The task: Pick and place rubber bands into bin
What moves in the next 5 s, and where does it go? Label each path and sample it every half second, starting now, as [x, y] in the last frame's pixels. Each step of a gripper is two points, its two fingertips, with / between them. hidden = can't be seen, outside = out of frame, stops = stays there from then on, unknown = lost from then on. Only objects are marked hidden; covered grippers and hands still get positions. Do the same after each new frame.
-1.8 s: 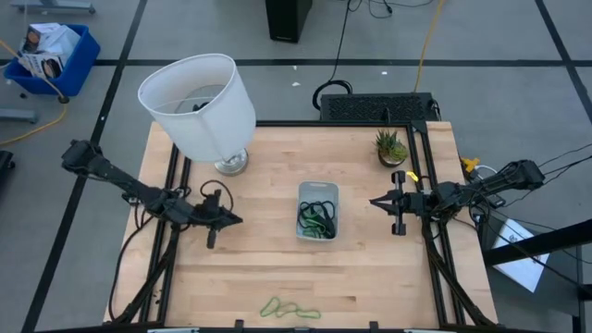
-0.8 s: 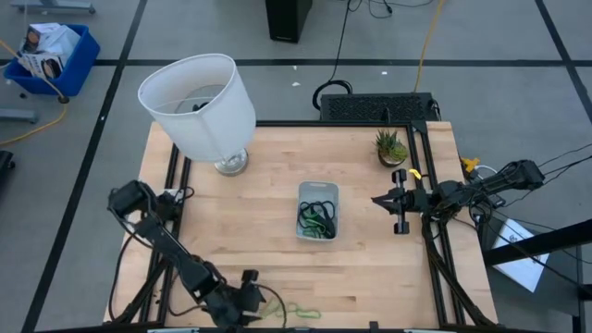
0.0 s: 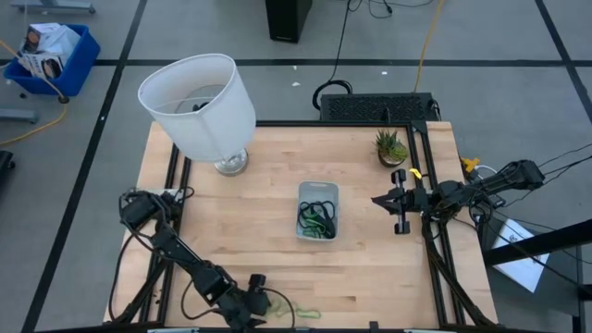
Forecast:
green rubber band: [270, 306] [272, 307] [271, 299] [256, 263] [264, 230] [309, 222] stops
robot's left gripper: [270, 305]/[265, 321] [269, 307]/[268, 312] [269, 304]/[269, 304] [254, 260]/[254, 261] [257, 234]/[257, 234] [295, 219]/[295, 219] [310, 217]/[310, 220] [310, 208]/[309, 225] [273, 212]/[273, 213] [248, 197]/[248, 198] [238, 201]/[238, 201]

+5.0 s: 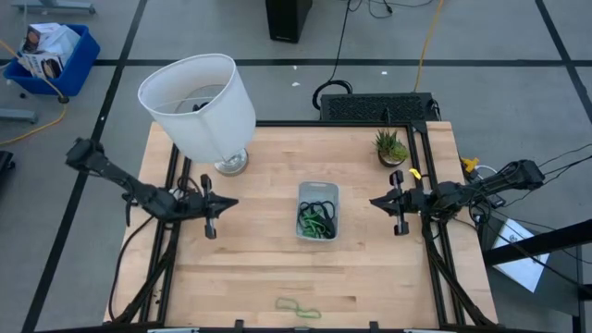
green rubber band: [287, 304] [287, 304] [287, 304] [287, 304] [287, 304] [287, 304] [287, 304] [287, 304] [287, 304] [287, 299] [291, 269]
robot's left gripper: [238, 201]/[238, 201] [236, 202]/[236, 202] [238, 217]/[238, 217] [238, 220]/[237, 222] stops
robot's right gripper: [370, 203]/[370, 203] [369, 203]/[369, 203] [369, 203]/[369, 203] [368, 210]/[368, 210] [331, 247]/[329, 240] [290, 285]/[286, 271] [286, 302]/[281, 289] [290, 308]/[286, 295] [287, 306]/[283, 294] [283, 300]/[283, 300] [285, 267]/[285, 267]

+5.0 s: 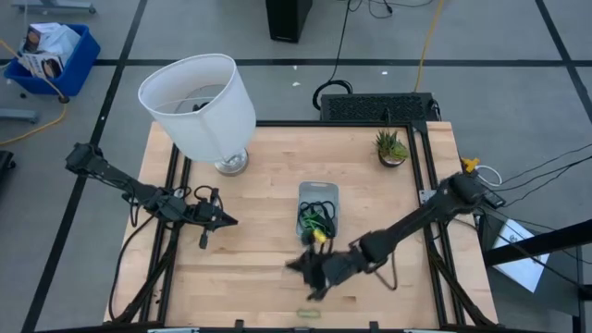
green rubber band: [291, 269] [301, 228] [309, 220] [310, 222] stops
green rubber band: [309, 314] [309, 314] [309, 314] [309, 314] [309, 314] [309, 314] [309, 314] [309, 314] [309, 314] [309, 314] [312, 274]
robot's right gripper: [285, 267]/[285, 267] [297, 216]/[297, 216] [314, 206]/[314, 206] [313, 211]/[315, 201] [316, 231]/[317, 223] [324, 260]/[324, 260] [316, 300]/[314, 293] [321, 320]/[314, 302] [317, 324]/[310, 307] [314, 316]/[310, 304] [315, 295]/[315, 295]

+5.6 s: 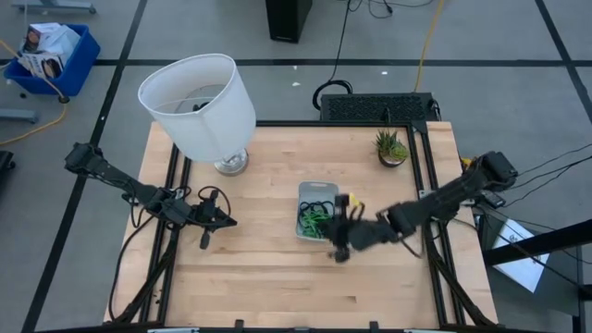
robot's left gripper: [236, 223]/[236, 225] [236, 223]/[236, 225] [236, 223]/[236, 224] [239, 212]/[239, 212] [235, 208]/[235, 208] [230, 208]/[230, 208] [233, 213]/[233, 213] [233, 208]/[233, 209] stops
robot's right gripper: [316, 226]/[316, 226] [313, 213]/[313, 212] [314, 221]/[314, 210] [336, 199]/[336, 199] [366, 192]/[366, 192] stops

